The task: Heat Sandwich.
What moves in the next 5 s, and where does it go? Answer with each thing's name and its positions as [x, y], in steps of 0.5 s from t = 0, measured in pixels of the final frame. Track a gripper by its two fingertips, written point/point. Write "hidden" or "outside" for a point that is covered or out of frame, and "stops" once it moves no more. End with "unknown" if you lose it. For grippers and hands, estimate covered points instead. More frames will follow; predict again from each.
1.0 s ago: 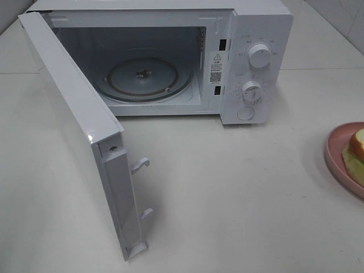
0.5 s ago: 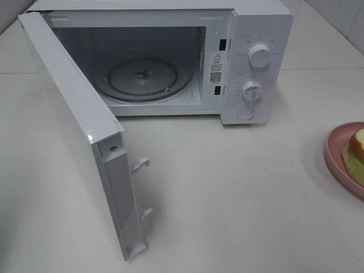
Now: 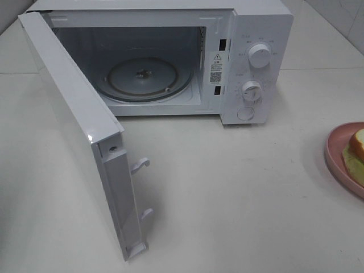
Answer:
white microwave door: [80, 124] [80, 124] [80, 124] [93, 116] [120, 95] [133, 75] [132, 73] [132, 71] stops
black robot gripper: outside outside outside [52, 112]/[42, 87] [96, 105]/[85, 80] [129, 98]/[118, 74] [157, 89]/[145, 66] [181, 88]/[168, 66] [203, 90]/[191, 67] [212, 87]/[199, 65] [211, 82]/[197, 62]

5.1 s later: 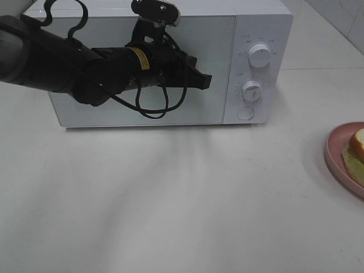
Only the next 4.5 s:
black robot gripper: [211, 81]/[197, 61] [201, 94]/[187, 75] [174, 125]/[171, 103] [114, 126]/[112, 109] [51, 126]/[49, 115] outside outside outside outside outside

